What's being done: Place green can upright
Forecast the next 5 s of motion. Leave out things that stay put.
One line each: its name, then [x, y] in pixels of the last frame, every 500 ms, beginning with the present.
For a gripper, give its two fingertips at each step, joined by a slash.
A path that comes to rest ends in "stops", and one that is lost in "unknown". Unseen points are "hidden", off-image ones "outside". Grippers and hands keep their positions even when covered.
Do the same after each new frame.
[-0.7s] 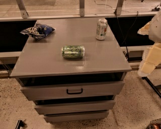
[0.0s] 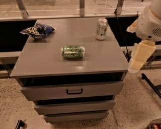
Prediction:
green can: [73, 52] [73, 52] [73, 52] [73, 52] [73, 52] [73, 52] [73, 52] [73, 52] [73, 51] [74, 50] [74, 45]
robot gripper: [132, 72]/[127, 30] [114, 67]/[107, 28] [99, 66]/[91, 29] [86, 65]/[79, 30] [75, 64]/[71, 32] [67, 63]/[65, 34] [66, 63]/[65, 36] [68, 62]/[67, 38] [69, 60]/[68, 42] [69, 57]/[69, 44] [69, 51]/[69, 39]

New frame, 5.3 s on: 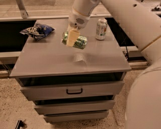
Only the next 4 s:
green can: [74, 40] [75, 38] [74, 39] [72, 40] [73, 44] [73, 47] [73, 48] stops
robot gripper: [69, 46]/[69, 34] [70, 43]/[70, 30] [68, 42]/[70, 30] [67, 43]/[70, 31] [67, 45]/[70, 34] [67, 48]/[71, 37] [67, 49]/[71, 39] [68, 51]/[71, 38] [72, 54]/[74, 36]

